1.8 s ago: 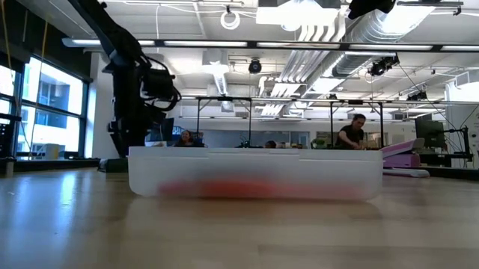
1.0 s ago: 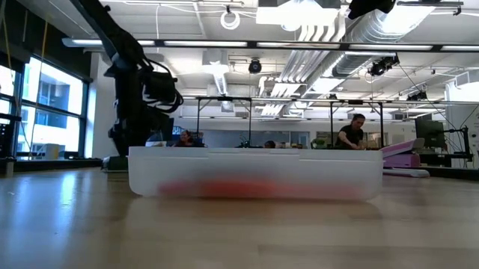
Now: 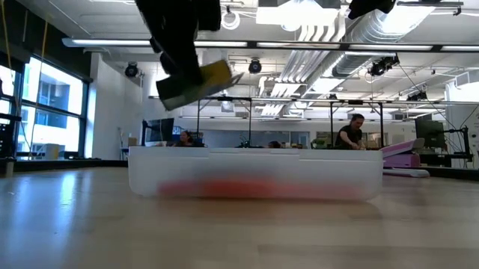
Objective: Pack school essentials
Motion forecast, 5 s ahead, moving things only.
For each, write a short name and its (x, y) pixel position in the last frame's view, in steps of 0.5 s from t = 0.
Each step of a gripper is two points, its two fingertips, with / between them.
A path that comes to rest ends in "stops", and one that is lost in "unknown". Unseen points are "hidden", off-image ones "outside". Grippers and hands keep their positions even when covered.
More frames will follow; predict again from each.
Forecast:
yellow and green crayon box: (196, 86) (204, 102) (205, 130) (196, 156) stops
robot's left gripper: (202, 93)/(203, 81) (216, 109)/(217, 90) (224, 133)/(227, 108) (223, 89)/(222, 44) (185, 50)/(179, 9) (144, 70)/(140, 47) (151, 110)/(152, 87) (153, 132)/(149, 115) (144, 131)/(142, 111) (137, 119)/(141, 86) (104, 145)/(113, 110)
robot's right gripper: (350, 11)/(349, 19) (350, 11)/(349, 19) (349, 10)/(349, 18) (349, 10)/(349, 18) (349, 10)/(348, 18) outside/(331, 6) outside/(314, 3) (300, 83)/(306, 87) (299, 117)/(305, 121) (300, 120)/(305, 124) (292, 129)/(298, 135)

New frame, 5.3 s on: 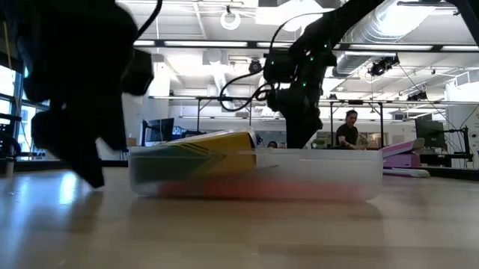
yellow and green crayon box: (196, 156) (196, 156) (196, 156) (195, 156) (191, 156) (187, 156) (190, 156) (192, 156) (199, 156) (207, 157) (213, 157)
clear pencil case with teal lid: (255, 173) (255, 173) (256, 173) (256, 172) (251, 169) (246, 164) (245, 158) (244, 151) (246, 143) (251, 136) (255, 137)
robot's left gripper: (110, 177)/(131, 140) (111, 184)/(141, 150) (113, 184)/(143, 149) (117, 183)/(146, 147) (119, 182)/(155, 144) (119, 182)/(160, 144) (127, 182)/(171, 146) (140, 181)/(185, 147) (144, 179)/(189, 147) (156, 177)/(200, 148) (163, 175)/(204, 146)
robot's right gripper: (289, 148)/(295, 153) (289, 166)/(294, 172) (295, 158)/(300, 164) (291, 146)/(296, 153) (289, 133)/(292, 138) (287, 116)/(290, 121) (277, 95)/(279, 100) (284, 91)/(286, 96) (289, 89)/(291, 95) (285, 64)/(288, 72) (284, 54)/(287, 64)

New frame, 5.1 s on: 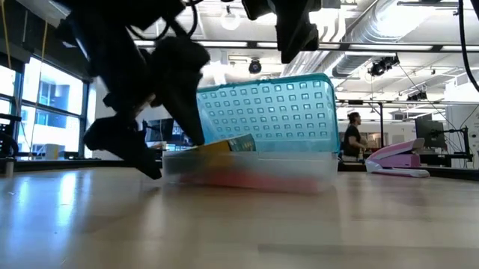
clear pencil case with teal lid: (255, 137) (254, 145) (252, 152) (251, 158) stops
robot's left gripper: (165, 171)/(205, 139) (111, 151)/(133, 126) (129, 100)/(140, 79) (132, 129)/(141, 122) (150, 154)/(162, 147) (156, 164)/(167, 153) (155, 163)/(166, 146) (141, 147)/(150, 127) (186, 78)/(191, 61) (197, 104)/(197, 104) (200, 128)/(200, 128)
robot's right gripper: (283, 53)/(287, 64) (282, 58)/(286, 67) (324, 74)/(328, 78) (374, 106)/(377, 107) (356, 133)/(364, 135) (342, 151)/(350, 152) (331, 153)/(337, 153) (343, 122)/(350, 124) (295, 84)/(297, 86) (295, 109)/(295, 109) (300, 138)/(300, 138)

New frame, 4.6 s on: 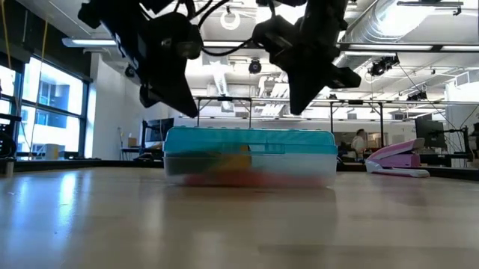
robot's left gripper: (199, 109)/(199, 109) (201, 132)/(201, 132) (199, 112)/(199, 112) (191, 44)/(191, 44) outside (134, 13)/(134, 13) (130, 38)/(130, 38) (131, 54)/(131, 54) stops
robot's right gripper: (296, 114)/(296, 114) (301, 142)/(301, 142) (298, 122)/(298, 122) (290, 62)/(290, 62) outside (300, 0)/(300, 0) (330, 16)/(330, 16) outside (388, 13)/(388, 13) (391, 18)/(391, 18) (382, 53)/(382, 53)

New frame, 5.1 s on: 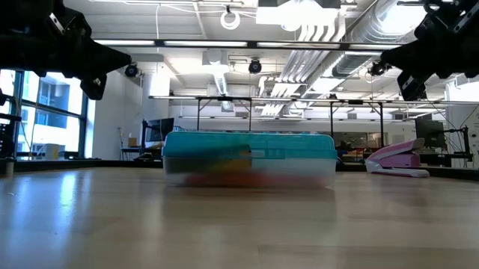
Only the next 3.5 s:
robot's right gripper: (381, 57)/(381, 57) (378, 67)/(378, 67) stops

